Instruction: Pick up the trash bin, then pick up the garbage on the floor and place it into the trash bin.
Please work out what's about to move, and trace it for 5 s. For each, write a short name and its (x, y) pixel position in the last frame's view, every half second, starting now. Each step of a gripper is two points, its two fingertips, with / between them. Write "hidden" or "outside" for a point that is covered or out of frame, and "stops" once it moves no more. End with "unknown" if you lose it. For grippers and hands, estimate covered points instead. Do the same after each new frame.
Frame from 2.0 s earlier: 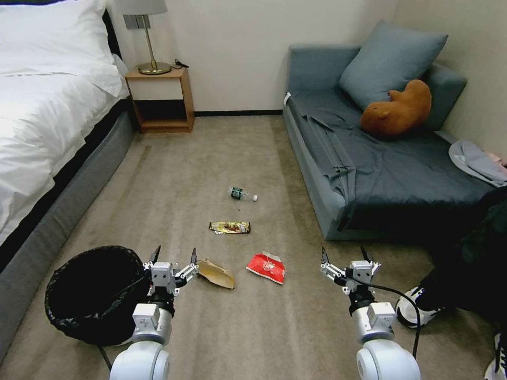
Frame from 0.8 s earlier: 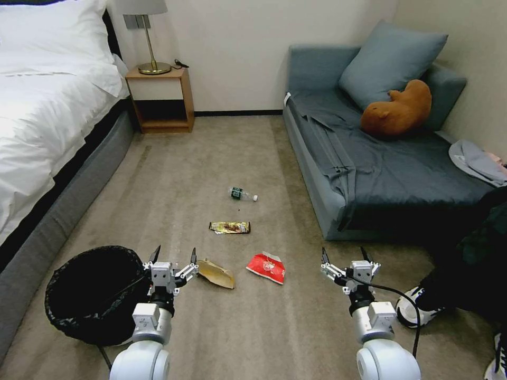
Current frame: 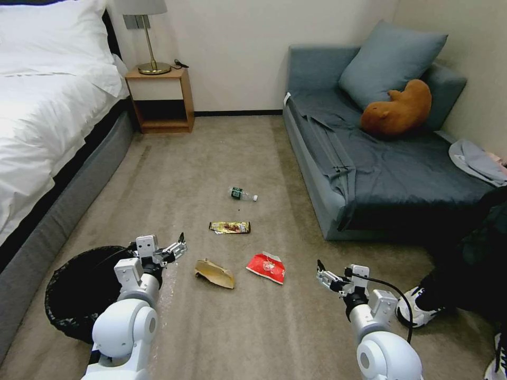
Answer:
trash bin with black liner: (100, 296) (100, 296) (100, 296) (100, 296) (100, 296) (100, 296) (99, 300) (103, 291) (101, 271) (100, 268) (100, 265)
robot's left gripper: (149, 241)/(183, 236) (131, 244)/(167, 241) (84, 249)/(124, 250) (27, 271)/(72, 272) (26, 283)/(70, 284) (40, 291)/(76, 291) (50, 294)/(63, 294) (61, 279)/(67, 279) (64, 242)/(66, 242) (61, 232)/(64, 232) (67, 236)/(69, 236)
robot's right gripper: (352, 268)/(320, 262) (354, 268)/(322, 262) (362, 275)/(330, 268) (362, 272)/(330, 265) (357, 269)/(326, 262) (354, 269)/(324, 262) (347, 266)/(317, 259) (347, 271)/(316, 264) (347, 273)/(315, 267) (340, 276)/(308, 272) (334, 279)/(302, 277)

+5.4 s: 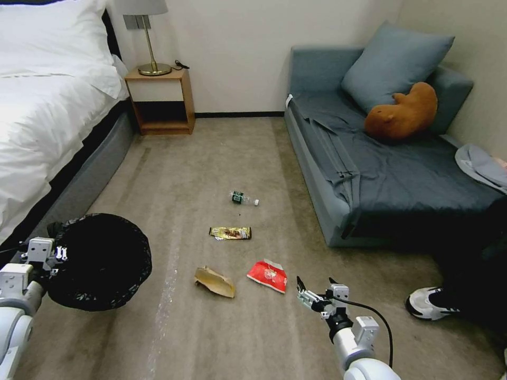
trash bin with black liner: (99, 262) (97, 262) (94, 262) (92, 262) (90, 260) (88, 260) (88, 258) (87, 257) (90, 256) (95, 253) (95, 254)
brown paper bag: (215, 283) (214, 299) (212, 315) (210, 330) (209, 341) (209, 341) (209, 341) (209, 341) (209, 341) (209, 341) (209, 336)
red paper packet: (269, 275) (270, 291) (271, 306) (272, 321) (273, 332) stops
gold snack wrapper: (231, 233) (230, 244) (229, 254) (228, 265) (228, 272) stops
robot's left gripper: (61, 239)/(64, 239) (53, 238)/(56, 239) (54, 239)/(56, 239) (51, 239)/(53, 239) (50, 238)/(52, 238) (48, 236)/(50, 236) (50, 235)/(52, 235) (54, 234)/(56, 234) (54, 227)/(56, 228) (62, 227)/(64, 227) (59, 229)/(61, 229)
robot's right gripper: (330, 281)/(298, 279) (327, 281)/(296, 279) (327, 282)/(296, 280) (320, 284)/(289, 282) (311, 279)/(281, 279) (285, 281)/(257, 286) (240, 301)/(214, 319) (228, 299)/(207, 324) (231, 312)/(217, 343) (229, 320)/(219, 352) (229, 327)/(223, 346)

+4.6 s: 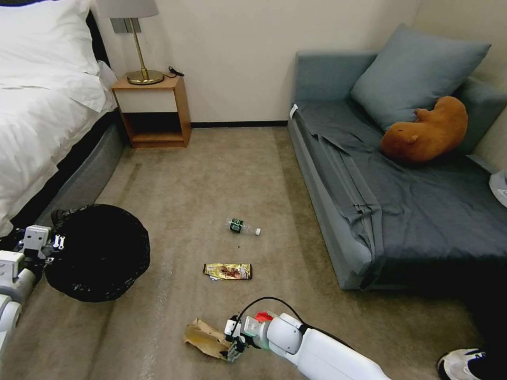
trash bin with black liner: (97, 253) (94, 254) (95, 255) (114, 254) (133, 254) (147, 248) (157, 242) (153, 243) (143, 249) (143, 253) (144, 255)
brown paper bag: (209, 340) (208, 334) (217, 293) (220, 238) (169, 223) (152, 219) (150, 224) (157, 255) (142, 260) (142, 264) (143, 266)
robot's left gripper: (62, 227)/(64, 227) (58, 229)/(60, 229) (58, 230)/(60, 230) (78, 228)/(80, 228) (100, 227)/(102, 228) (116, 219)/(117, 219) (122, 217)/(124, 217) (118, 219)/(119, 220) (106, 226)/(108, 226) (104, 231)/(105, 232) (112, 228)/(113, 228)
robot's right gripper: (231, 321)/(222, 352) (227, 329)/(223, 345) (231, 297)/(231, 297) (241, 237)/(241, 237) (184, 230)/(184, 231) (157, 224)/(157, 224) (165, 230)/(161, 232) (177, 232)/(159, 246) (238, 277)/(220, 301) (267, 294)/(252, 318) (285, 296)/(270, 320)

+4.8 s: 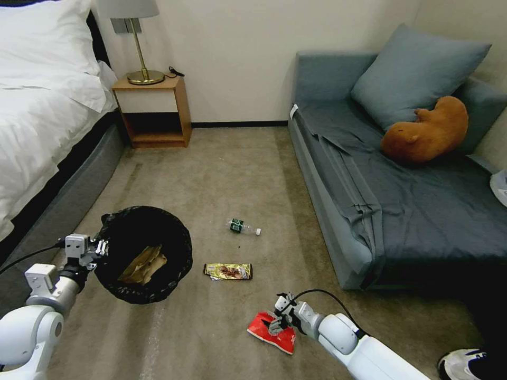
trash bin with black liner: (143, 255) (144, 254) (145, 253) (146, 253) (148, 255) (154, 256) (167, 254) (179, 253) (174, 256) (159, 257) (121, 252)
brown paper bag: (143, 266) (144, 265) (145, 264) (147, 264) (149, 265) (154, 266) (167, 265) (180, 265) (171, 270) (154, 272) (120, 271)
red paper packet: (273, 332) (273, 331) (273, 331) (274, 329) (276, 301) (252, 247) (207, 226) (171, 237) (180, 260) (170, 262) (136, 257)
robot's left gripper: (109, 231)/(111, 231) (113, 231)/(115, 231) (112, 229)/(114, 229) (111, 229)/(112, 229) (111, 232)/(113, 232) (121, 232)/(122, 232) (132, 230)/(134, 231) (147, 228)/(148, 228) (145, 232)/(147, 232) (127, 233)/(128, 233) (89, 230)/(91, 230)
robot's right gripper: (279, 296)/(264, 320) (290, 301)/(275, 324) (283, 311)/(273, 327) (276, 318)/(274, 321) (280, 302)/(280, 302) (265, 235)/(265, 235) (200, 196)/(200, 196) (178, 228)/(178, 228) (187, 236)/(178, 243) (220, 221)/(198, 237) (258, 222)/(235, 234)

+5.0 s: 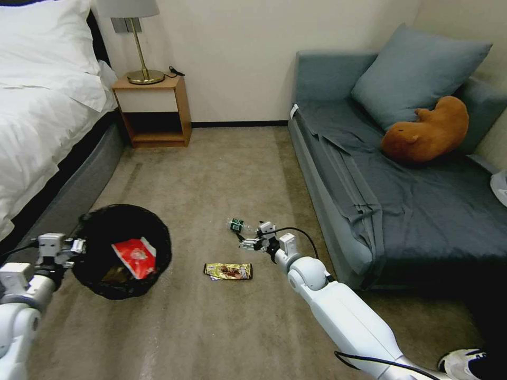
trash bin with black liner: (121, 252) (94, 250) (97, 251) (100, 253) (102, 253) (105, 253) (102, 253) (101, 254) stops
brown paper bag: (120, 271) (95, 271) (98, 272) (101, 272) (103, 272) (105, 272) (103, 272) stops
red paper packet: (136, 257) (109, 256) (112, 257) (115, 257) (118, 257) (120, 257) (119, 259) stops
gold snack wrapper: (228, 272) (228, 272) (228, 272) (228, 272) (228, 274) (228, 277) (227, 286) (227, 295) (226, 305) (225, 315) (224, 326)
robot's left gripper: (89, 230)/(91, 230) (54, 231)/(56, 231) (57, 232)/(59, 232) (60, 233)/(62, 232) (64, 232)/(65, 232) (67, 232)/(69, 232) (64, 233)/(66, 233) (63, 234)/(65, 234) (63, 234)/(65, 234) (60, 235)/(62, 235) (60, 232)/(62, 232)
robot's right gripper: (258, 222)/(235, 234) (276, 237)/(254, 247) (277, 239)/(254, 249) (275, 243)/(253, 253) (271, 246)/(249, 257) (271, 246)/(249, 257) (269, 246)/(247, 258) (268, 249)/(247, 261) (269, 253)/(248, 265) stops

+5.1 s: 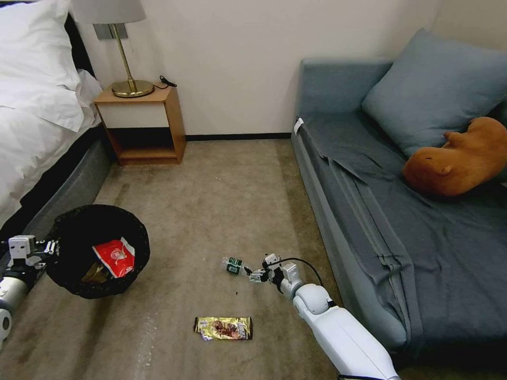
trash bin with black liner: (98, 251) (89, 253) (86, 253) (89, 254) (96, 255) (98, 253) (97, 251) (95, 251) (97, 250) (110, 251) (126, 251)
brown paper bag: (100, 270) (92, 273) (89, 272) (92, 272) (98, 273) (101, 271) (99, 269) (97, 269) (100, 268) (112, 269) (128, 268)
red paper packet: (116, 257) (108, 259) (105, 258) (108, 259) (113, 261) (115, 258) (113, 257) (113, 257) (114, 256) (127, 257) (142, 257)
gold snack wrapper: (223, 329) (222, 340) (222, 341) (222, 341) (222, 341) (222, 341) (221, 341) (219, 336) (220, 321) (208, 265) (190, 212)
robot's left gripper: (59, 232)/(61, 232) (49, 234)/(51, 234) (40, 233)/(42, 233) (52, 237)/(54, 237) (59, 238)/(60, 238) (61, 232)/(63, 232) (59, 231)/(61, 231) (59, 232)/(61, 232) (60, 230)/(62, 230) (71, 232)/(73, 232) (100, 229)/(102, 229)
robot's right gripper: (266, 256)/(245, 269) (256, 259)/(237, 276) (243, 275)/(231, 301) (238, 300)/(231, 332) (232, 321)/(229, 354) (239, 322)/(237, 353) (240, 326)/(238, 353) (241, 319)/(240, 339) (238, 319)/(238, 322) (236, 278)/(236, 278) (193, 215)/(193, 215)

